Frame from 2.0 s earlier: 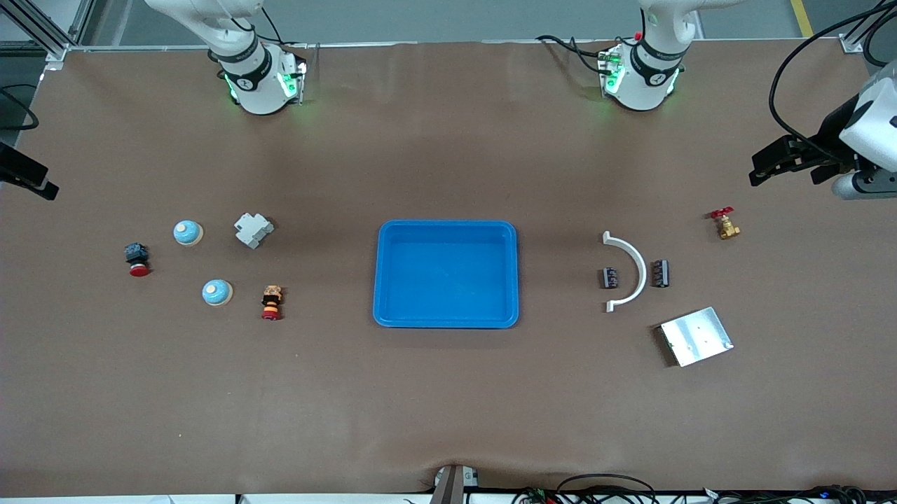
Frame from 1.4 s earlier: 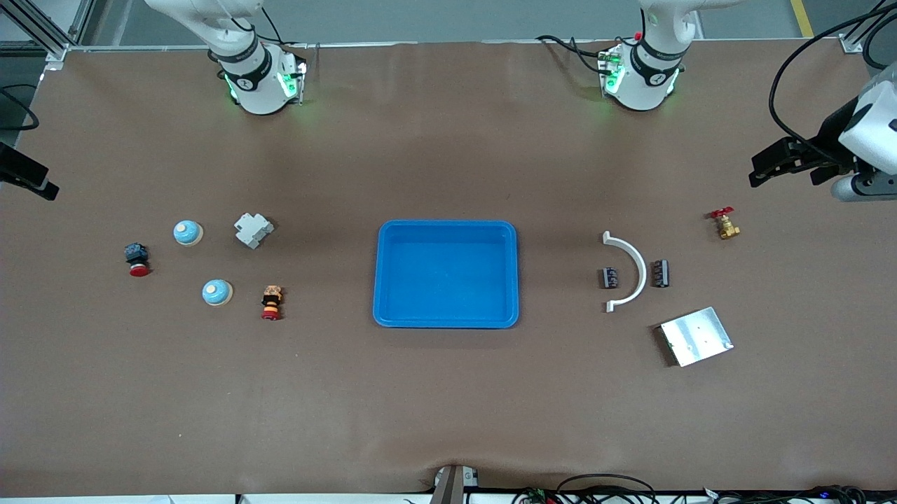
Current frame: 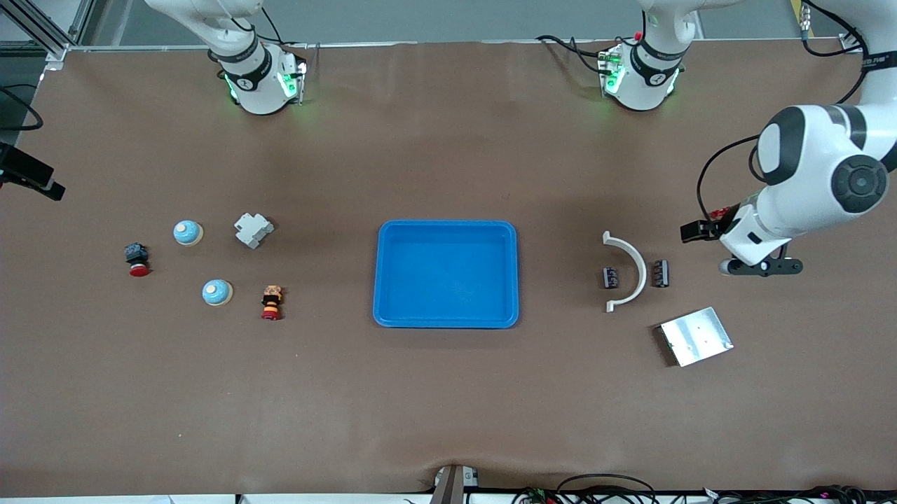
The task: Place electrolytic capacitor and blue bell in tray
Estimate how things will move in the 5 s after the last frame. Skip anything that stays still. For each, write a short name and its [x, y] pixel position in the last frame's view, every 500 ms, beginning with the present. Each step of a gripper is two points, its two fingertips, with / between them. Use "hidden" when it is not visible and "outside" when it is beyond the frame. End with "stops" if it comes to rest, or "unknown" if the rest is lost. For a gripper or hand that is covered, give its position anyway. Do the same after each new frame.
black electrolytic capacitor: [660, 273] [660, 273] [660, 273] [660, 273] [660, 273] [660, 273] [652, 274] [644, 274] [575, 261] [503, 251] [479, 255]
robot's left gripper: [685, 239]/[728, 238] [673, 251]/[713, 252] [664, 261]/[702, 263] [655, 273]/[692, 275] [651, 275]/[686, 277] [659, 277]/[676, 277] [667, 273]/[680, 272] [648, 275]/[662, 271] [581, 262]/[595, 253] [489, 249]/[501, 240] [484, 260]/[494, 251]
robot's right gripper: [3, 191]/[61, 195] [2, 191]/[61, 195] [0, 189]/[58, 194] [1, 189]/[58, 194] [12, 197]/[66, 202] [27, 198]/[80, 202] [59, 208]/[108, 213] [93, 218]/[135, 223] [114, 231]/[154, 237] [145, 249]/[182, 256] [177, 265]/[213, 272]

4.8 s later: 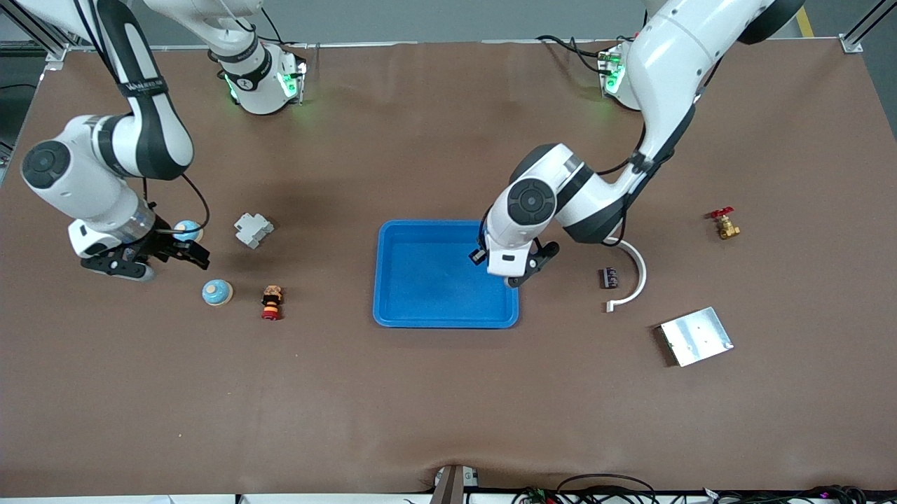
blue bell: [216, 293] [216, 293] [216, 293] [216, 293] [216, 293] [216, 293] [216, 293] [216, 293] [216, 292] [229, 285] [248, 275]
robot's left gripper: [484, 254]/[495, 244] [482, 259]/[492, 249] [478, 254]/[488, 245] [478, 249]/[487, 240] [481, 251]/[490, 242] [483, 253]/[492, 244] [481, 254]/[494, 242] [474, 260]/[499, 236] [490, 266]/[517, 239] [524, 265]/[560, 245] [578, 270]/[620, 259]
robot's right gripper: [167, 258]/[204, 265] [184, 270]/[219, 277] [196, 275]/[230, 281] [203, 280]/[236, 286] [200, 285]/[233, 291] [202, 287]/[235, 294] [200, 289]/[232, 295] [203, 293]/[225, 298] [203, 293]/[226, 296] [217, 284]/[240, 288] [237, 273]/[260, 280]

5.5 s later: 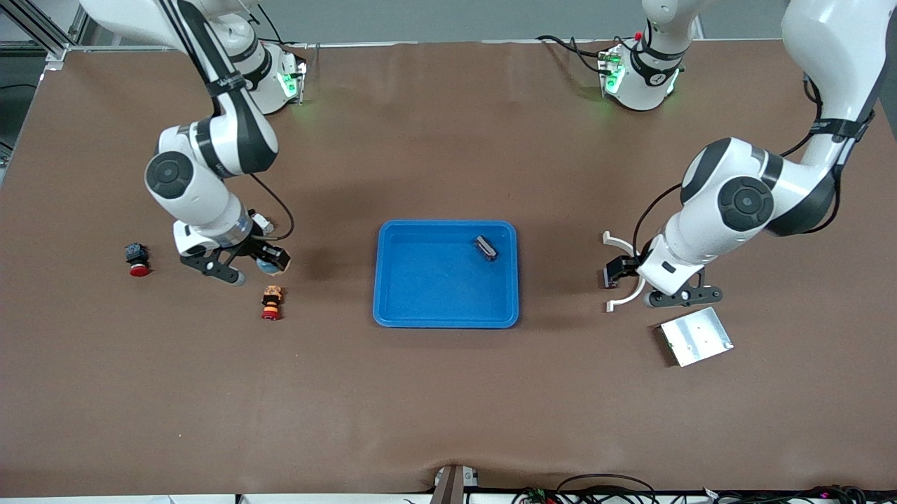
black electrolytic capacitor: [610, 277] [610, 277] [610, 277] [610, 277] [610, 277] [610, 277] [610, 277] [608, 277] [595, 281] [569, 289] [540, 292]
blue bell: [271, 262] [309, 251] [347, 239] [386, 228] [399, 239] [412, 249] [420, 255] stops
robot's left gripper: [615, 277]/[656, 274] [601, 270]/[640, 268] [600, 270]/[637, 267] [598, 275]/[634, 273] [593, 273]/[629, 271] [590, 274]/[625, 272] [593, 275]/[619, 273] [600, 275]/[613, 275] [600, 285]/[612, 282] [578, 296]/[588, 288] [538, 295]/[547, 286]
robot's right gripper: [260, 257]/[283, 266] [308, 238]/[330, 248] [342, 222]/[365, 233] [373, 221]/[394, 234] [394, 235]/[413, 249] [405, 245]/[424, 259] [408, 248]/[427, 262] [406, 247]/[434, 266] [387, 251]/[418, 271] [339, 264]/[373, 285] [263, 271]/[303, 288]

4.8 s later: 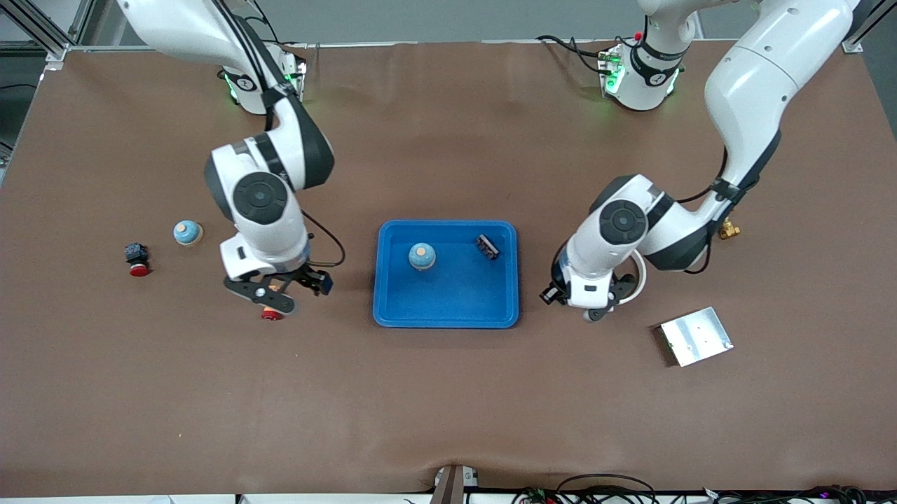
black electrolytic capacitor: [551, 294] [514, 286] [487, 282] [484, 284] hidden hidden hidden hidden [495, 290] stops
robot's left gripper: [550, 298]/[559, 288] [515, 290]/[525, 281] [490, 286]/[500, 277] [482, 287]/[492, 279] [482, 292]/[492, 284] [481, 293]/[494, 282] [474, 300]/[500, 278] [471, 306]/[498, 281] [502, 298]/[532, 271] [563, 284]/[599, 259] [649, 248]/[694, 230]
robot's right gripper: [278, 274]/[318, 291] [235, 265]/[276, 280] [174, 251]/[217, 264] [147, 232]/[188, 243] [131, 221]/[171, 228] [143, 218]/[181, 224] [143, 218]/[180, 224] [151, 220]/[185, 226] [163, 222]/[196, 228] [168, 223]/[201, 229] [175, 227]/[207, 232]

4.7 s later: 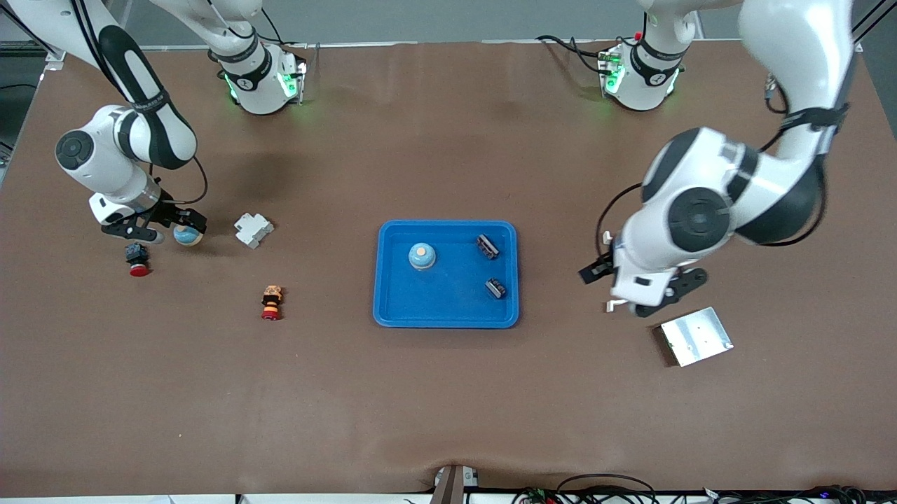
blue bell: [188, 232] [188, 232] [188, 232] [188, 232] [188, 232] [191, 235] [194, 239] [211, 244] [234, 249] [280, 261] [333, 274]
robot's left gripper: [593, 272]/[633, 249] [680, 235]/[727, 222] [745, 229]/[793, 220] [773, 228]/[821, 220] [777, 233]/[827, 225] [765, 233]/[816, 225] [758, 207]/[809, 200] [752, 185]/[803, 179] [774, 209]/[831, 204] [768, 212]/[825, 207] [775, 196]/[832, 190]
robot's right gripper: [170, 224]/[202, 230] [175, 227]/[207, 232] [169, 227]/[200, 232] [171, 230]/[203, 234] [171, 232]/[202, 236] [176, 236]/[198, 239] [182, 239]/[204, 243] [201, 243]/[223, 248] [223, 245]/[246, 255] [265, 255]/[288, 269] [334, 269]/[354, 286]

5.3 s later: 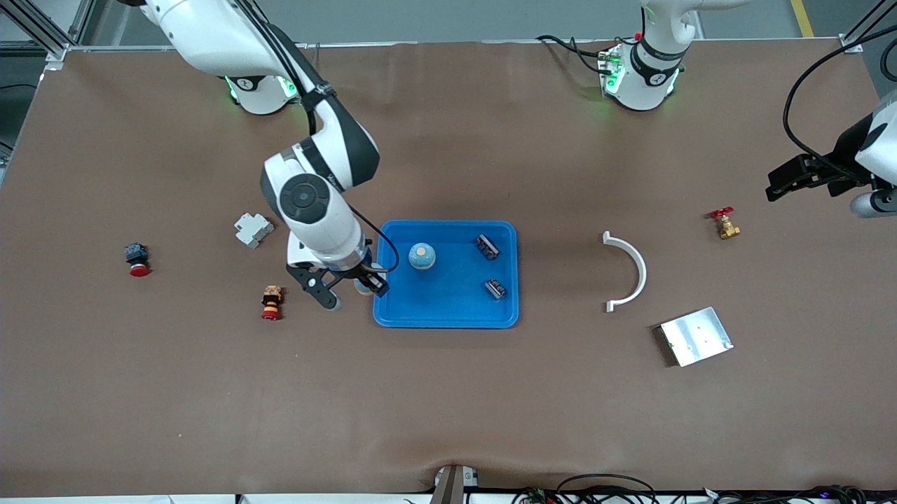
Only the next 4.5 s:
blue bell: [369, 283] [390, 283] [406, 284] [414, 287] [419, 291] stops
robot's left gripper: [770, 197]/[827, 192] [758, 202]/[815, 198] [751, 209]/[807, 206] stops
robot's right gripper: [359, 272]/[379, 290] [385, 274]/[402, 293] [403, 270]/[419, 288] [409, 278]/[425, 296] [411, 282]/[427, 300] [412, 286]/[428, 303] [412, 284]/[434, 307] [407, 286]/[432, 310] [387, 287]/[414, 313] [323, 293]/[360, 315]

